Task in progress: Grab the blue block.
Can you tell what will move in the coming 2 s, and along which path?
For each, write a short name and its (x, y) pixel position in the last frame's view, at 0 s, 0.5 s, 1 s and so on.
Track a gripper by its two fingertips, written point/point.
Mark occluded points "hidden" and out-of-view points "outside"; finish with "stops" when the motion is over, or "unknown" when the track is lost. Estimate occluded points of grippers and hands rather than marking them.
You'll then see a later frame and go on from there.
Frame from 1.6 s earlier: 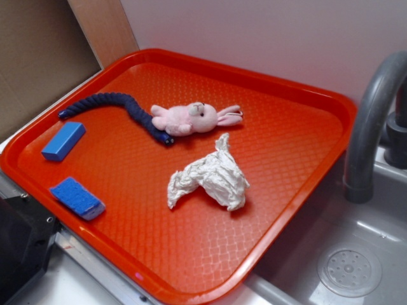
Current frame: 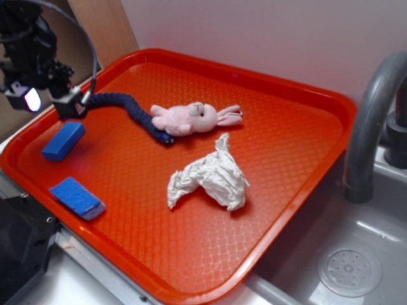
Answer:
blue block: (64, 141) (64, 141) (64, 142) (60, 121) (53, 85)
robot's right gripper: (34, 106)/(72, 110) (54, 138)/(84, 141) (60, 140)/(88, 146) (61, 142)/(85, 149) (59, 74)/(86, 80)

